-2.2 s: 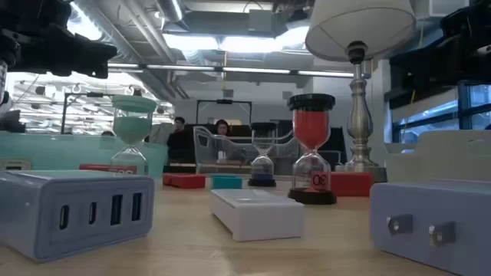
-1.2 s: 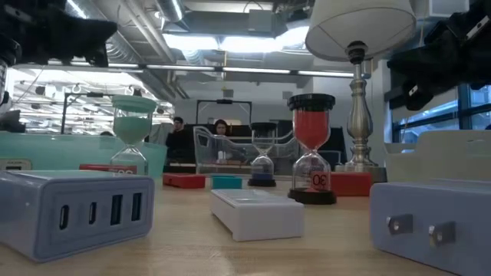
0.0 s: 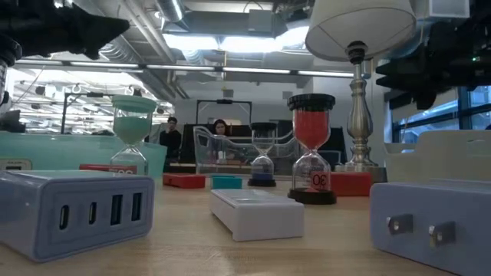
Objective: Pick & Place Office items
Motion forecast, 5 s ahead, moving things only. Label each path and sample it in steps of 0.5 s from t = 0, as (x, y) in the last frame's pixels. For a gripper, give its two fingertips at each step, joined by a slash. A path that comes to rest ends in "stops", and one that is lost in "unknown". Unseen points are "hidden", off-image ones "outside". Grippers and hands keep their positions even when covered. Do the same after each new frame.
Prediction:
robot's left gripper: (132, 27)/(131, 27) (129, 18)/(127, 9) (157, 30)/(159, 19) (192, 39)/(197, 31) (224, 52)/(225, 44) (256, 75)/(261, 70) (259, 103)/(268, 95) (256, 123)/(265, 123) (262, 130)/(273, 130) (264, 133)/(275, 128) (263, 134)/(273, 130)
robot's right gripper: (375, 71)/(376, 82) (378, 48)/(380, 62) (361, 61)/(366, 70) (350, 61)/(351, 69) (347, 70)/(348, 76) (347, 77)/(347, 83) (350, 77)/(347, 84) stops

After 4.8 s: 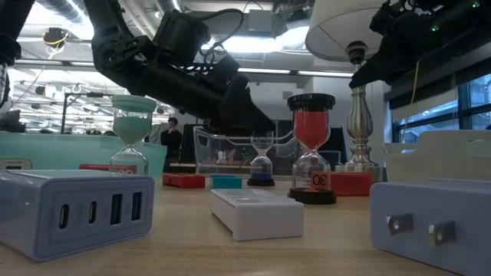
small black-capped hourglass with dark blue sand: (262, 154) (265, 148) (224, 95) (156, 121) (102, 143) (103, 151) stops
robot's left gripper: (262, 134)/(274, 129) (266, 125)/(275, 121) (219, 76)/(232, 72) (133, 98)/(148, 97) (108, 123)/(125, 123) (93, 132)/(111, 132) (96, 130)/(118, 130) (128, 103)/(147, 106) (179, 67)/(171, 40) (165, 77)/(141, 56) (166, 101)/(142, 87)
robot's right gripper: (352, 80)/(349, 86) (352, 80)/(349, 87) (357, 88)/(354, 93) (358, 89)/(355, 94) (357, 88)/(354, 94) (356, 86)/(353, 92) (356, 86)/(353, 92) (356, 86)/(353, 93) (356, 86)/(353, 93) (355, 89)/(357, 97) (355, 94)/(358, 97)

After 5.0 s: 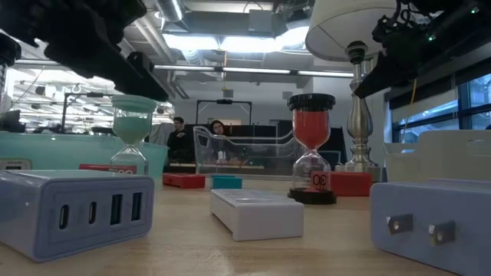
mint green hourglass: (131, 145) (131, 145) (139, 140) (166, 112) (160, 92) (133, 132) (128, 152) stops
robot's left gripper: (166, 101)/(142, 87) (150, 119)/(121, 105) (155, 121)/(135, 115) (181, 79)/(179, 73) (151, 77)/(162, 75) (128, 113)/(141, 115) (123, 130)/(138, 133) (123, 133)/(139, 137) (125, 122)/(143, 125) (181, 80)/(187, 63) (192, 54)/(189, 33)

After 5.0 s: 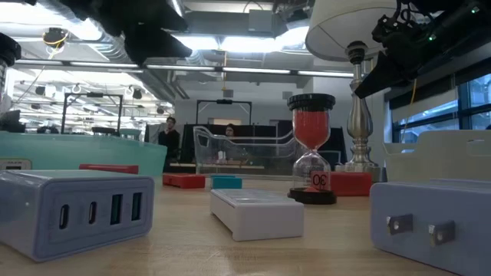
black-capped hourglass with blue sand: (2, 115) (2, 115) (2, 115) hidden hidden hidden hidden hidden hidden (11, 37) (180, 2)
robot's left gripper: (192, 54)/(189, 33) (216, 36)/(215, 15) (168, 7)/outside (25, 43)/outside (11, 75)/outside outside outside outside outside (36, 5)/outside outside

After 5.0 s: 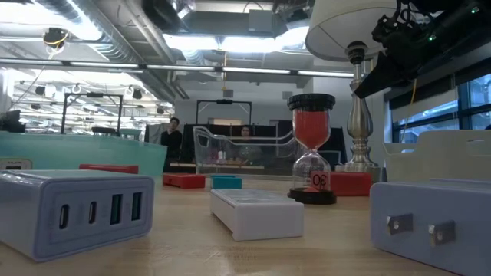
black-capped hourglass with blue sand: (180, 2) (227, 40) (255, 65) (264, 65) (273, 56) (283, 42) (288, 35) (289, 33) (290, 31) (294, 20) (311, 11)
robot's left gripper: outside (250, 42)/(255, 38) (266, 68)/(275, 66) (278, 70)/(285, 64) (286, 57)/(294, 50) (298, 41)/(306, 30) (301, 34)/(309, 23) (301, 33)/(309, 21) (302, 29)/(310, 17) (279, 12)/(289, 1) outside
robot's right gripper: (355, 93)/(358, 97) (348, 83)/(356, 95) (344, 79)/(356, 95) outside/(309, 18) (309, 7)/(300, 30) (306, 5)/(299, 28) outside/(292, 25) outside/(292, 18) outside/(293, 14) outside/(304, 10) outside

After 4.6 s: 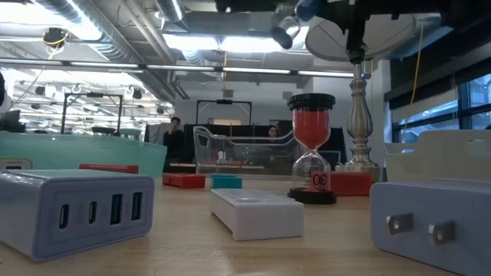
black-capped hourglass with blue sand: (295, 18) (315, 10) (336, 2) hidden hidden hidden hidden hidden (203, 94) (110, 101) (75, 124)
robot's left gripper: (276, 6)/outside outside outside outside outside outside outside (216, 22)/(219, 38) (186, 88)/(180, 85) (88, 85)/(81, 79) (70, 109)/(68, 111)
robot's right gripper: outside/(307, 8) outside outside outside outside outside outside outside/(326, 12) outside/(326, 14) outside/(328, 18) outside/(329, 22)

